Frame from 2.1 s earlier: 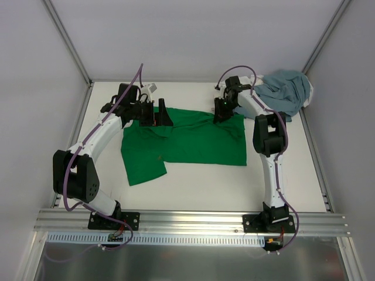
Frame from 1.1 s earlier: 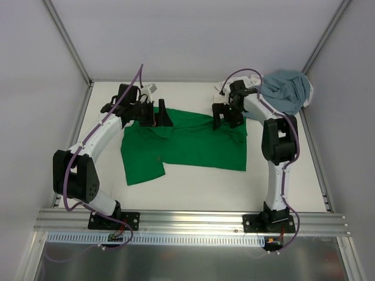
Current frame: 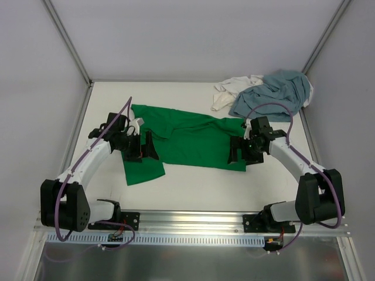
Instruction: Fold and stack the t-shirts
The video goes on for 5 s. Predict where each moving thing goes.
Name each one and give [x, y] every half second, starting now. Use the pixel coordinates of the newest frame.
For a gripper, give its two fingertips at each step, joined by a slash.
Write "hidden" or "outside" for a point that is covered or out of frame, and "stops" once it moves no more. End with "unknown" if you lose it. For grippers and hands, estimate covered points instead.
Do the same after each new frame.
robot's left gripper: [142, 160]/[158, 158] [141, 158]/[157, 156] [141, 156]/[157, 154] [141, 156]/[157, 153] [136, 156]/[154, 154] [128, 170]/[145, 161] [131, 177]/[145, 164] [120, 189]/[135, 175] [123, 186]/[136, 173] [124, 185]/[137, 173] [133, 178]/[141, 170]
robot's right gripper: [228, 162]/[246, 163] [228, 171]/[246, 173] [229, 170]/[245, 172] [238, 169]/[240, 169] [238, 166]/[239, 166] [238, 162]/[239, 162] [239, 161]/[240, 161] [239, 159]/[239, 159] stops

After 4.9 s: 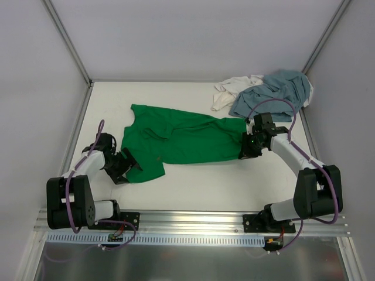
green t-shirt: [180, 141] [180, 141] [183, 136] [183, 133] [183, 131] [183, 129] stops
robot's left gripper: [129, 181]/[141, 170] [137, 174]/[138, 173] [137, 146]/[137, 146] [139, 134]/[140, 134] [140, 124]/[141, 124] [143, 115]/[143, 114] [144, 102]/[145, 102] [140, 108]/[150, 94] [141, 110]/[152, 97] [139, 107]/[150, 93] [138, 108]/[150, 94]
robot's right gripper: [240, 157]/[240, 157] [240, 157]/[241, 157] [240, 157]/[241, 157] [240, 154]/[241, 154] [239, 146]/[239, 147] [238, 147]/[239, 147] [239, 144]/[239, 144] [239, 141]/[239, 141] [239, 141]/[239, 141] [240, 133]/[241, 133] [243, 137]/[244, 137]

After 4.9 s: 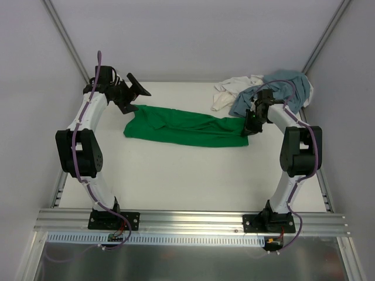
robot's left gripper: [139, 108]/[150, 95] [138, 107]/[150, 94] [136, 104]/[149, 91] [144, 116]/[157, 105] [160, 129]/[175, 122] [150, 133]/[167, 128] [151, 129]/[169, 127] [149, 128]/[166, 130] [148, 130]/[165, 132] [150, 129]/[163, 131] [155, 128]/[160, 128]
robot's right gripper: [242, 135]/[243, 135] [237, 134]/[254, 139] [240, 126]/[257, 131] stops

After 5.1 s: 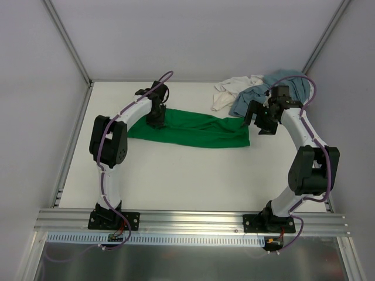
robot's left gripper: [155, 128]/[160, 128] [158, 124]/[159, 124] [161, 118]/[162, 118] [167, 115]/[167, 115] [172, 113]/[172, 113] [178, 116]/[178, 116] [168, 116]/[184, 119] [132, 111]/[150, 109] [146, 113]/[162, 110] stops
robot's right gripper: [242, 126]/[259, 133] [242, 126]/[259, 133] [242, 126]/[259, 133] [241, 127]/[258, 134] [240, 128]/[257, 135] [239, 128]/[256, 135] [239, 127]/[255, 135] [239, 125]/[256, 132] [234, 120]/[247, 127] [236, 125]/[249, 132] [236, 129]/[248, 135]

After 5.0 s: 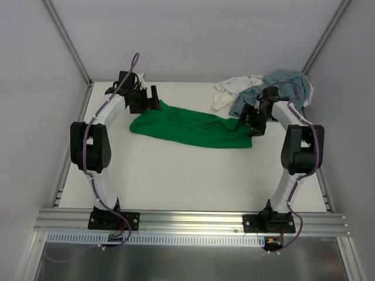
robot's left gripper: [145, 112]/[161, 109] [145, 112]/[161, 109] [146, 114]/[162, 111] [151, 117]/[165, 113] [151, 117]/[166, 112] [154, 117]/[168, 110] [154, 116]/[168, 108] [150, 125]/[165, 115] [148, 129]/[163, 119] [149, 121]/[164, 111] [164, 106]/[177, 97]
robot's right gripper: [236, 129]/[248, 135] [243, 133]/[243, 133] [245, 126]/[258, 133] [250, 120]/[250, 120] [230, 118]/[245, 126] [229, 126]/[243, 134] [228, 126]/[242, 134] [228, 126]/[243, 134] [227, 128]/[242, 137] [225, 138]/[239, 149] [213, 152]/[226, 163]

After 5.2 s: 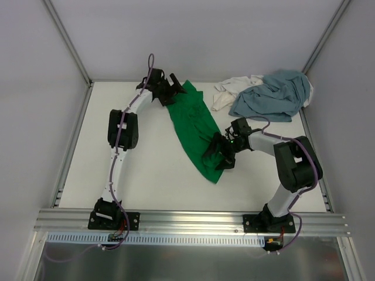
green t-shirt: [197, 130] [197, 136] [196, 137] stops
robot's left gripper: [175, 103]/[187, 93] [193, 101]/[203, 92] [178, 98]/[189, 89] [151, 76]/[165, 70] [152, 105]/[166, 99] [154, 106]/[167, 100] stops
robot's right gripper: [202, 157]/[215, 168] [178, 172]/[193, 180] [180, 157]/[198, 162] [199, 150]/[215, 153] [205, 156]/[212, 158] [200, 150]/[207, 152] [201, 152]/[206, 153] [204, 158]/[207, 159] [202, 156]/[202, 156] [191, 159]/[193, 160] [186, 159]/[203, 162]

